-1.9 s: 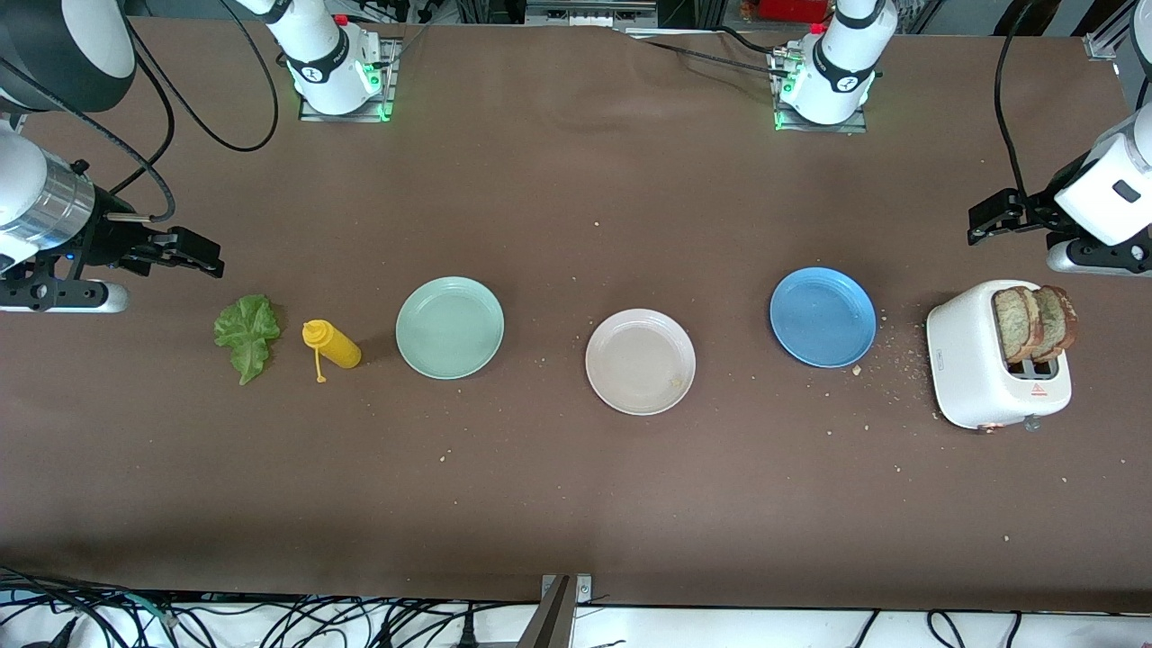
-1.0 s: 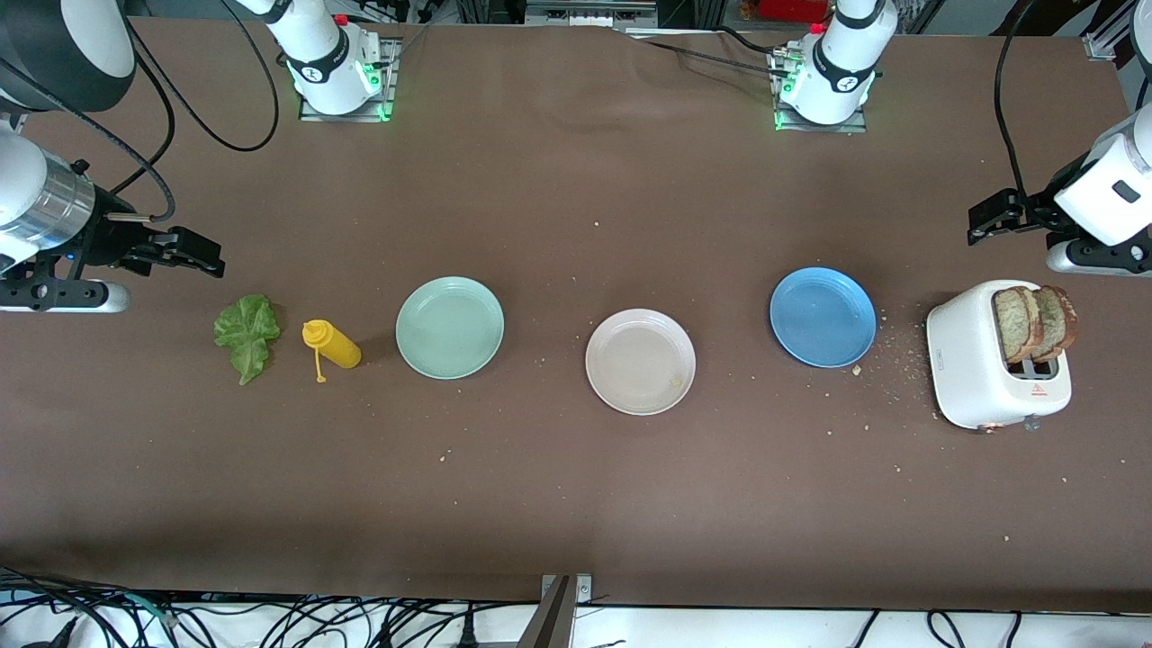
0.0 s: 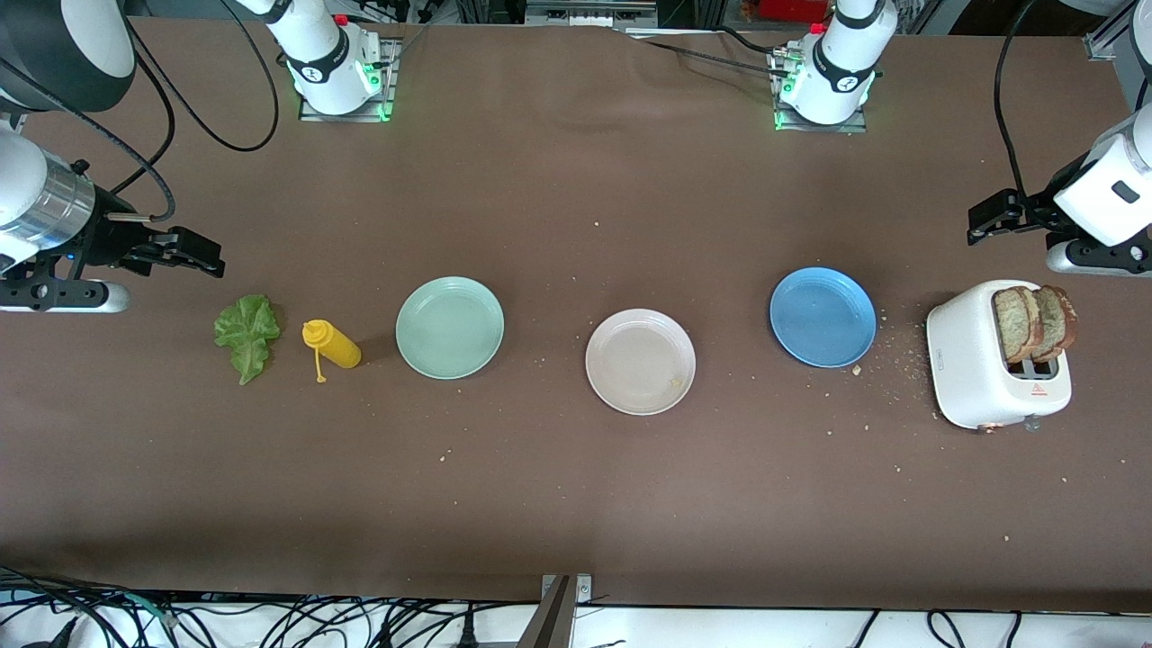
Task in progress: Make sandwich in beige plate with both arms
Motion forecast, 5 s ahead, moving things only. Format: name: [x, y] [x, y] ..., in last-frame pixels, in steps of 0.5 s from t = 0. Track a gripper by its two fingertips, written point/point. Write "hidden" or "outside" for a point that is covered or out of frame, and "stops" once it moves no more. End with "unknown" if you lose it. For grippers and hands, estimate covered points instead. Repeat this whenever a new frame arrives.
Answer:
robot's left gripper: [972, 238]/[1045, 243] [972, 238]/[1045, 243] [972, 238]/[1045, 243] [972, 238]/[1045, 243] [972, 238]/[1045, 243] [971, 239]/[1044, 243] [971, 239]/[1043, 244] [958, 244]/[1027, 249] [982, 274]/[1052, 274] [985, 315]/[1049, 314] [1001, 321]/[1062, 323]

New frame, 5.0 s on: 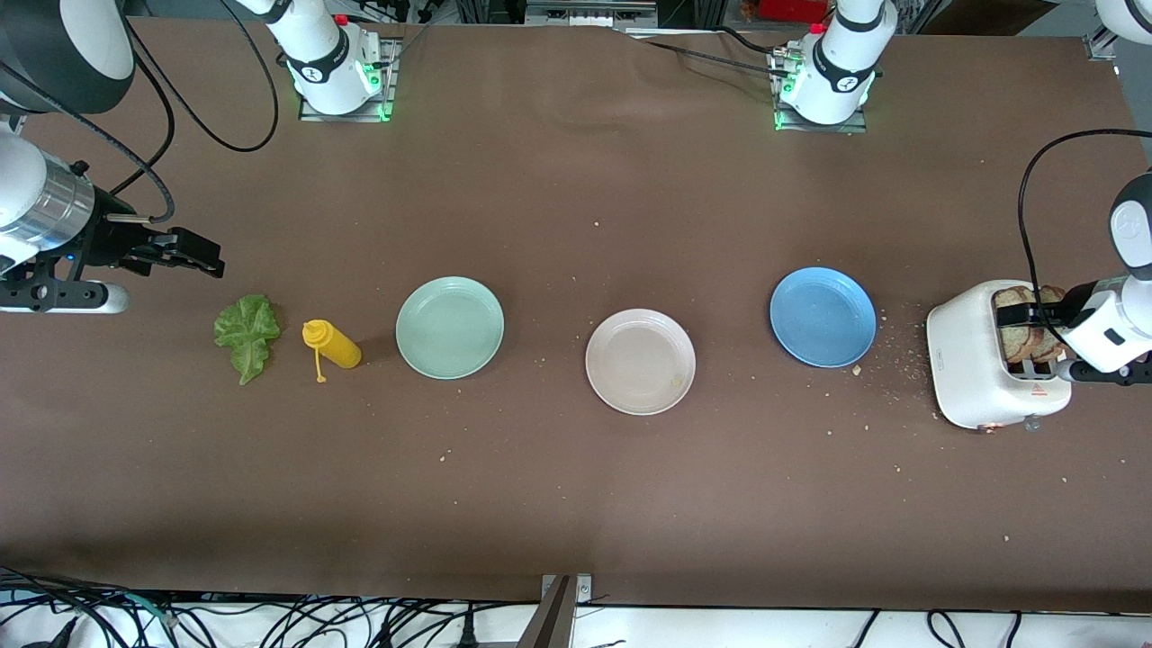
bread slice: [1017, 324] [1017, 324] [1017, 324] [1042, 316] [935, 314] [766, 320] [661, 335] [635, 351] [628, 363] [641, 367] [641, 367]
robot's left gripper: [1001, 320]/[1062, 322] [998, 324]/[1055, 326] [1015, 325]/[1028, 326] [1067, 317]/[1074, 317] [972, 304]/[977, 306] [769, 318]/[771, 319] [671, 344]/[673, 344] [645, 348]/[647, 349] [635, 361]/[652, 368] [683, 376]/[716, 385] [800, 369]/[841, 376]
robot's right gripper: [151, 269]/[217, 271] [151, 269]/[217, 271] [151, 270]/[217, 271] [150, 270]/[217, 272] [150, 270]/[217, 272] [146, 270]/[212, 272] [146, 263]/[212, 266] [149, 260]/[215, 264] [126, 257]/[192, 263] [120, 263]/[186, 270] [160, 272]/[226, 270]

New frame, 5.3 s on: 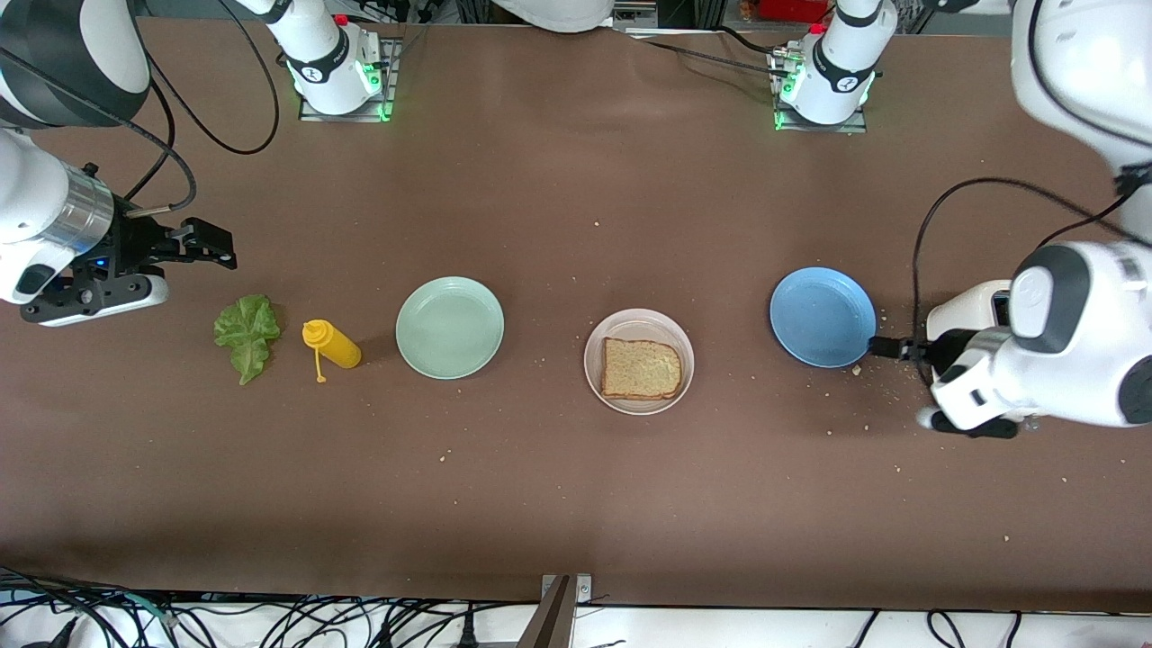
yellow mustard bottle: [331, 344] [331, 344] [331, 344] [331, 344] [331, 344] [331, 344] [331, 344] [331, 344] [331, 348] [330, 361] [343, 375]
robot's left gripper: [870, 344]/[921, 351] [941, 316]/[1005, 321] [951, 314]/[1016, 318] stops
robot's right gripper: [164, 277]/[230, 263] [162, 293]/[216, 259] [179, 312]/[215, 265] [204, 323]/[227, 272] [244, 344]/[259, 295] [285, 349]/[294, 300] [299, 353]/[308, 305] [314, 361]/[324, 314] [327, 367]/[338, 321] [337, 367]/[342, 349] [351, 389]/[353, 383]

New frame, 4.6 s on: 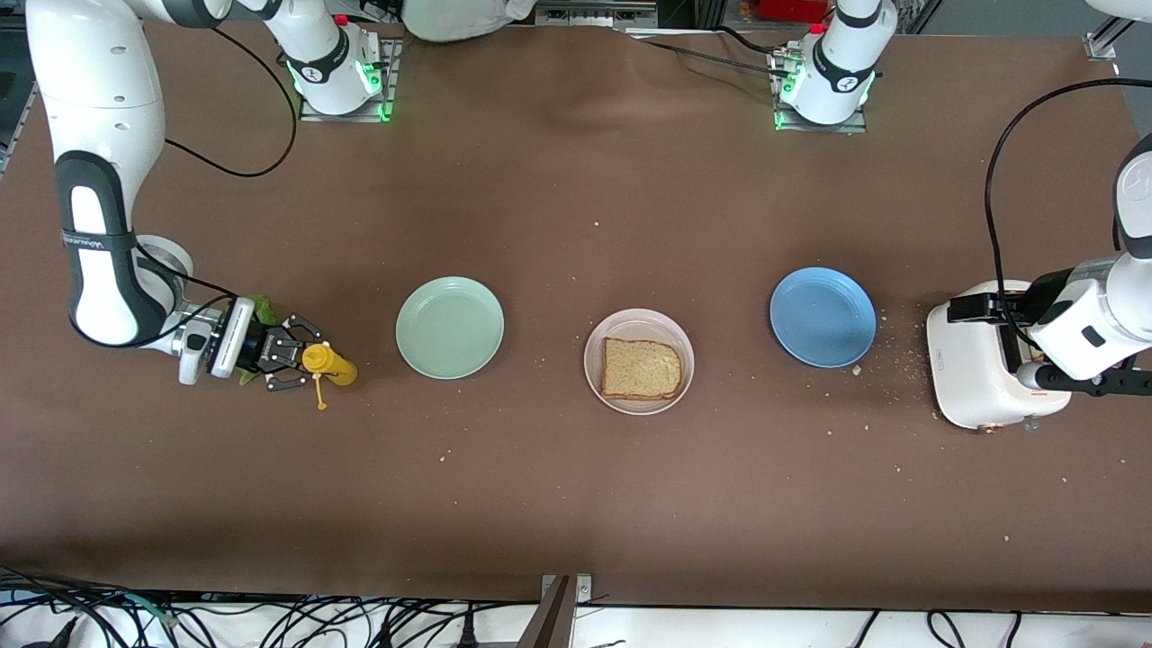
yellow mustard bottle: [329, 364] [346, 377] [362, 391] [404, 385] [462, 364] [520, 339] [545, 325] [549, 327] [550, 335] [538, 342] [445, 363]
robot's right gripper: [338, 371]/[343, 355] [354, 389]/[355, 386] [364, 399]/[365, 396] [394, 393]/[395, 389] [458, 369]/[459, 366] [525, 346]/[527, 343] [543, 331]/[544, 329] [548, 333]/[549, 332] [547, 342]/[548, 340] [535, 349]/[537, 347] [448, 368]/[450, 365]

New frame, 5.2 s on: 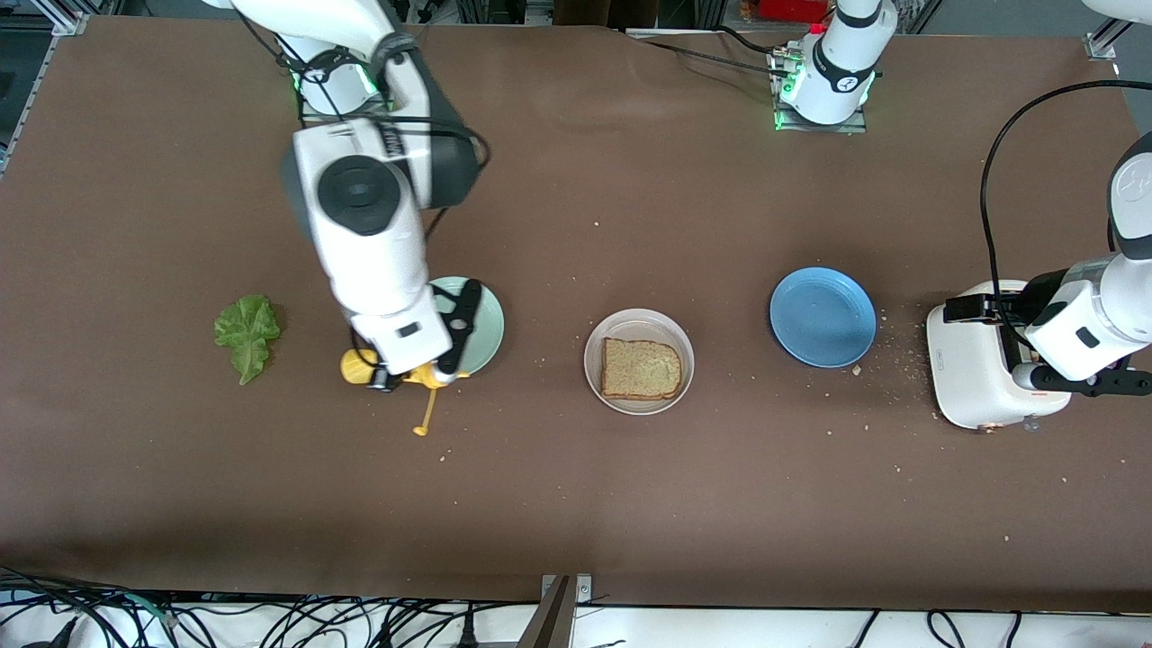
yellow mustard bottle: [396, 371] [332, 372] [304, 369] [301, 358] [305, 353] [316, 356] stops
robot's right gripper: [403, 374]/[404, 370] [325, 375]/[327, 371] [312, 371]/[313, 368] [311, 355]/[312, 351] [316, 352]/[317, 349] [332, 358]/[333, 354] [333, 363]/[336, 348] [326, 372]/[333, 338] [309, 372]/[318, 335] [268, 370]/[276, 333] [204, 377]/[215, 332]

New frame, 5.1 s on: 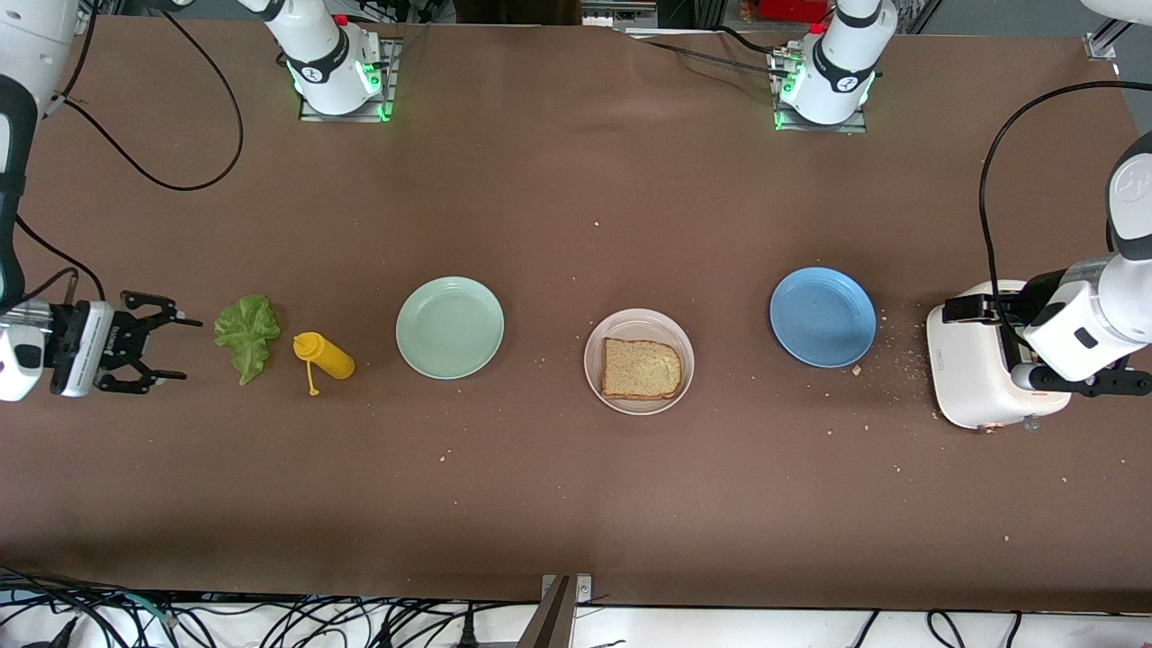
green lettuce leaf: [247, 337] [247, 337] [247, 337] [247, 337] [247, 337] [247, 337] [247, 337] [246, 339] [244, 348] [241, 362] [218, 353]
robot's right gripper: [187, 373]/[202, 325] [103, 347]/[138, 297] [41, 303]/[102, 267] [68, 290]/[132, 273] [130, 313]/[187, 306] [185, 317]/[236, 315] [209, 326]/[257, 325] [228, 331]/[263, 330] [245, 334]/[248, 333] [237, 344]/[238, 344] [218, 337]/[220, 337]

